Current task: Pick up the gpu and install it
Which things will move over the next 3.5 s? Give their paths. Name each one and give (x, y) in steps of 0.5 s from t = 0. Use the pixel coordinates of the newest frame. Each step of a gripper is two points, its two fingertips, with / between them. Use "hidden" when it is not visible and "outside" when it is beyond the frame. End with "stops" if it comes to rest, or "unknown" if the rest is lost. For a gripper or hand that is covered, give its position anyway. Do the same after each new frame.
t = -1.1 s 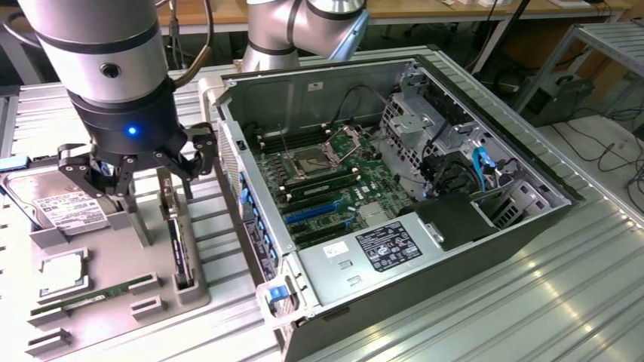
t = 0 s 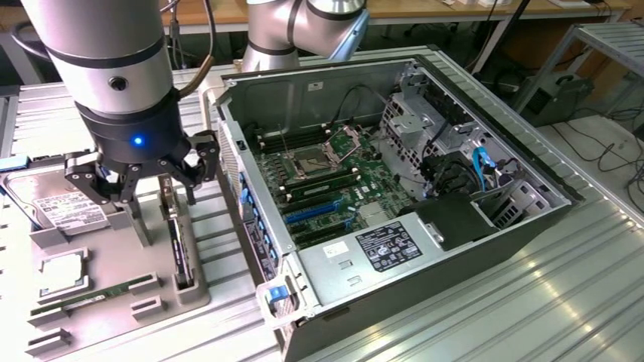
gripper: (190, 201)/(141, 213) (190, 203)/(142, 215) (191, 204)/(143, 216) (191, 205)/(143, 217) (193, 207)/(145, 219) (194, 208)/(146, 220) stops

